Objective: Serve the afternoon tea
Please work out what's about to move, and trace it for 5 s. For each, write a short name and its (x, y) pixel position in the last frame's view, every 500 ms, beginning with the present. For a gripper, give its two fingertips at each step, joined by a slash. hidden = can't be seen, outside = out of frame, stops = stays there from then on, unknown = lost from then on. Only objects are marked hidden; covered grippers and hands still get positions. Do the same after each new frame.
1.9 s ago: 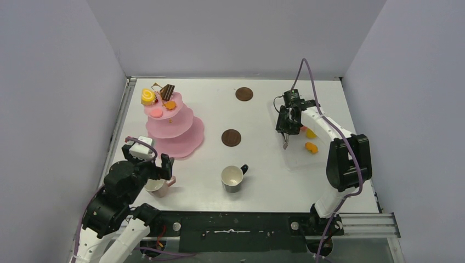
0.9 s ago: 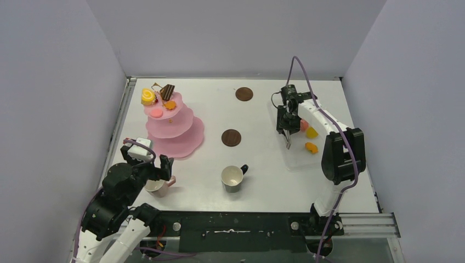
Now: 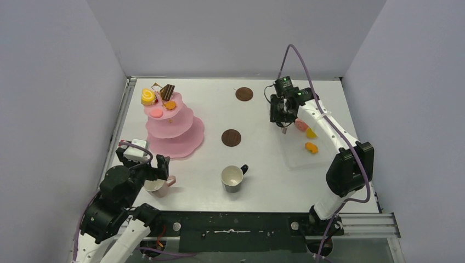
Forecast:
metal tongs: (283, 116) (236, 118) (215, 121) (200, 124) (216, 120) (262, 128) (298, 139) (311, 147) (312, 151) (312, 152) (314, 149)
square orange biscuit: hidden (227, 105) (204, 109) (186, 114) stops
robot's left gripper: (146, 152)/(169, 157) (131, 154)/(155, 155) (126, 156)/(151, 155) (127, 156)/(151, 155) (131, 155)/(155, 155) (137, 154)/(161, 155) stops
robot's right gripper: (273, 121)/(280, 122) (230, 118)/(237, 117) (196, 123)/(202, 121) (192, 125)/(200, 123) (206, 124)/(213, 121) (259, 126)/(268, 125) (294, 144)/(304, 145) (303, 154)/(314, 156) (305, 158)/(316, 160) stops

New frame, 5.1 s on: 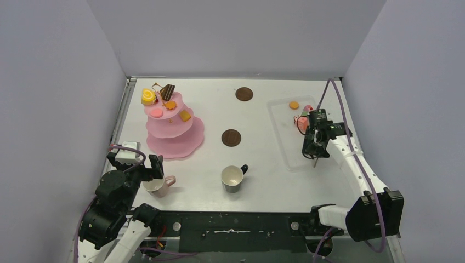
metal tongs: (314, 147) (307, 144) (271, 131) (222, 133) (205, 133) (194, 133) (194, 134) (227, 130) (275, 135) (304, 147) (313, 152)
orange fish-shaped pastry: hidden hidden (264, 117) (212, 119) (195, 119) (181, 122) (174, 126) stops
robot's left gripper: (138, 154)/(162, 155) (138, 154)/(162, 155) (136, 154)/(160, 155) (128, 155)/(152, 154) stops
robot's right gripper: (307, 154)/(316, 156) (298, 148)/(306, 149) (264, 132)/(272, 132) (216, 134)/(224, 132) (196, 131)/(204, 130) (185, 136)/(194, 134) (187, 136)/(196, 135) (214, 129)/(223, 127) (274, 135)/(285, 135) (299, 151)/(310, 152) (306, 157)/(317, 160)

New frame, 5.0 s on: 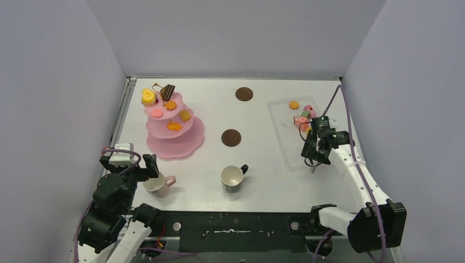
metal tongs: (313, 153) (314, 153) (315, 153) (314, 150) (300, 144) (266, 131) (231, 119) (208, 115) (199, 119) (196, 119) (208, 113)
robot's right gripper: (306, 157)/(317, 161) (306, 158)/(316, 162) (307, 157)/(316, 160) (305, 157)/(313, 159) (298, 147)/(306, 149) (267, 130)/(274, 131) (222, 116)/(229, 115) (197, 114)/(204, 113) (187, 118)/(193, 117) (184, 118)/(191, 117) (198, 115)/(205, 115)

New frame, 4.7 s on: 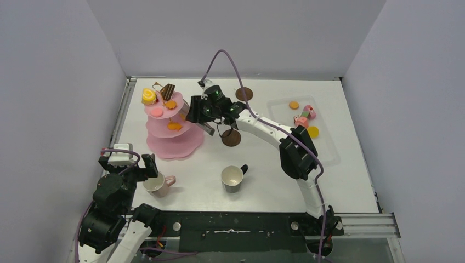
metal tongs: (196, 118) (216, 109) (255, 111) (297, 126) (311, 133) (312, 136) (310, 137) (302, 136) (286, 134) (254, 126) (219, 125)
round yellow pastry: (312, 132) (312, 132) hidden (312, 132) hidden hidden hidden hidden hidden (246, 107) (209, 106)
robot's right gripper: (186, 118)/(194, 117) (209, 111)/(217, 111) (246, 112)/(255, 111) (291, 131)/(301, 131) (306, 137)/(317, 139) (306, 141)/(316, 143) (305, 142)/(314, 144) (296, 140)/(303, 142) (279, 135)/(287, 136) (246, 125)/(254, 125) (211, 125)/(219, 123)

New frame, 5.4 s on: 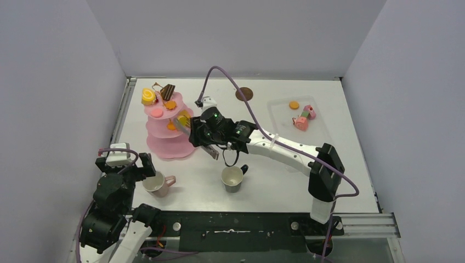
metal tongs: (195, 139) (179, 141) (176, 141) (178, 142) (187, 143) (217, 143) (250, 136) (284, 126) (301, 123) (302, 126) (303, 130)
round yellow pastry: (183, 121) (166, 126) (161, 126) (158, 126) stops
robot's left gripper: (125, 156)/(149, 153) (124, 156)/(149, 154) (124, 156)/(149, 154) (124, 156)/(149, 154) (124, 156)/(149, 154) (129, 154)/(153, 153) (132, 153)/(156, 152) stops
robot's right gripper: (190, 140)/(197, 138) (170, 142)/(178, 139) (169, 142)/(179, 139) (170, 142)/(180, 139) (178, 143)/(188, 139) (209, 146)/(218, 143) (242, 138)/(252, 136) (280, 124)/(290, 125) (301, 127)/(311, 129) (299, 127)/(310, 129) (296, 131)/(306, 133)

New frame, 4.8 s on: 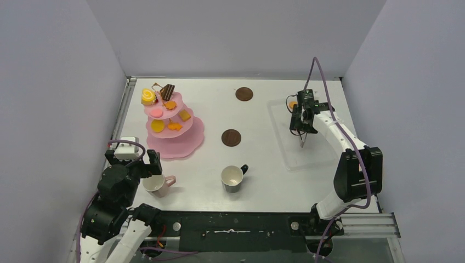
metal tongs: (303, 128) (303, 133) (304, 131) (297, 125) (269, 123) (232, 121) (213, 118) (202, 121) (200, 118) (206, 116) (232, 112)
pink swirl roll cake: hidden hidden hidden (289, 118) (257, 116) (216, 116) (195, 113) (185, 117) stops
robot's right gripper: (296, 130)/(306, 132) (296, 132)/(306, 133) (298, 133)/(305, 134) (295, 126)/(302, 127) (263, 122)/(269, 123) (225, 121)/(231, 122) (207, 118)/(212, 119) (193, 120)/(199, 121) (189, 117)/(196, 119) (195, 118)/(202, 119) (223, 112)/(230, 113)

